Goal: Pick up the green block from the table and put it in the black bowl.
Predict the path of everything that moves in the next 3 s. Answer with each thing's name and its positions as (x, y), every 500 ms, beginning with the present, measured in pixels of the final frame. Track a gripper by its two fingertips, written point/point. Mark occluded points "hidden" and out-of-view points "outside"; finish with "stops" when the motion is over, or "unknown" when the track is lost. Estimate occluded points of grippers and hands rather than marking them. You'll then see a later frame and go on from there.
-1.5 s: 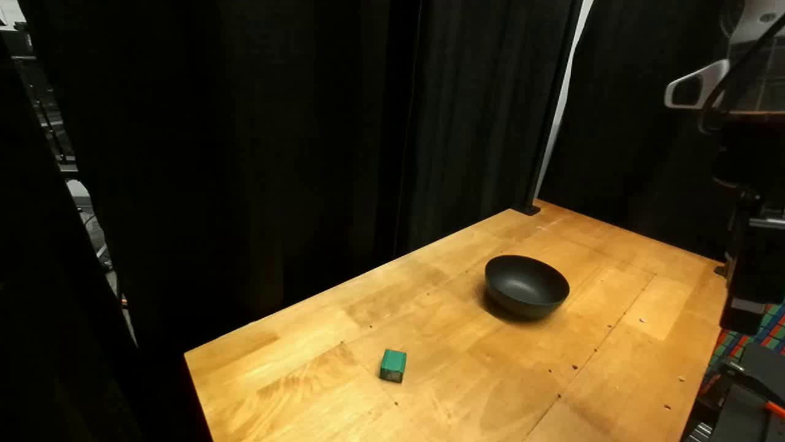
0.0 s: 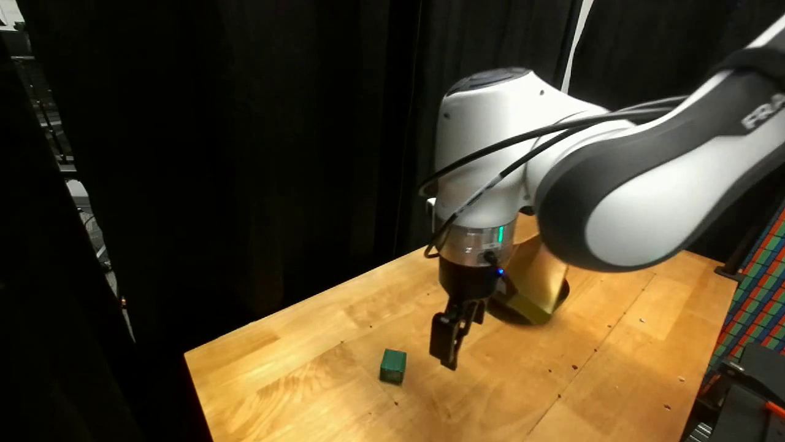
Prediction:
green block: (392, 366) (392, 366) (390, 369) (405, 335) (462, 271) (531, 255) (520, 282)
gripper: (474, 321)/(450, 363) (414, 348)/(386, 388) (393, 359)/(374, 384) (403, 337)/(388, 356) (463, 260)/(447, 275) (537, 248)/(518, 261) (560, 228)/(521, 249)

